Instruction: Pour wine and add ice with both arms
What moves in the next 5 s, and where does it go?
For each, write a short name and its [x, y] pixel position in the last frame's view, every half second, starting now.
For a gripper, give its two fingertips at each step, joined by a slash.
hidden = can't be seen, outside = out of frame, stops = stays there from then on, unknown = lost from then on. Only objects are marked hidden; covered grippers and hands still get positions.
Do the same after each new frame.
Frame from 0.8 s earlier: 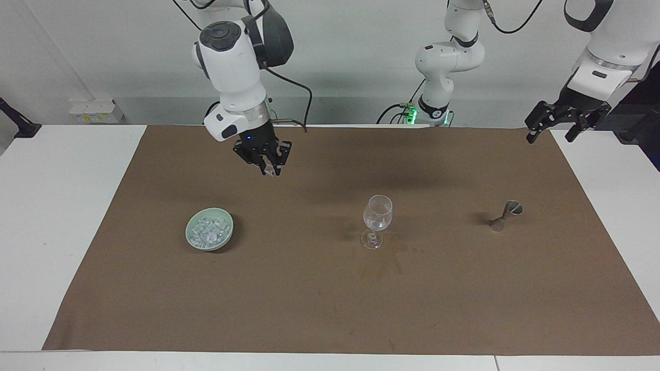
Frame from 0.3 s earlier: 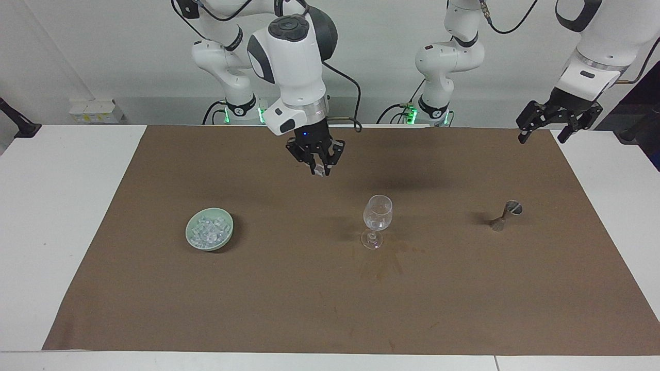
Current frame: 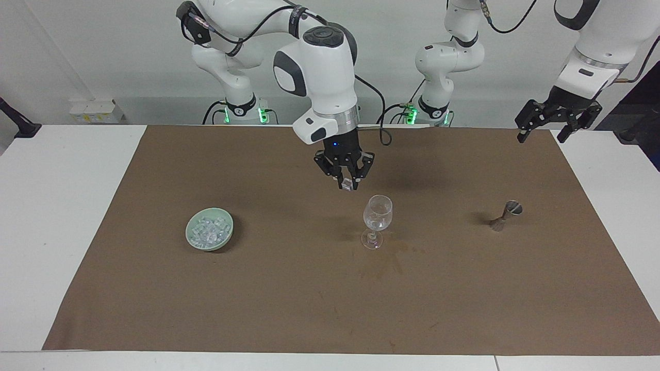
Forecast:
clear ice cube: [348, 184] [368, 197] [375, 196] [378, 203] [381, 203] [382, 204] [381, 208] [377, 220] stops
robot's right gripper: [342, 187]/[354, 188] [363, 200]/[375, 200] [372, 201]/[384, 201] [373, 206]/[385, 206] [375, 206]/[387, 206] [376, 207]/[389, 207] [373, 206]/[392, 206] [360, 207]/[395, 206] [309, 211]/[347, 215] [246, 189]/[283, 196] [181, 151]/[219, 158]

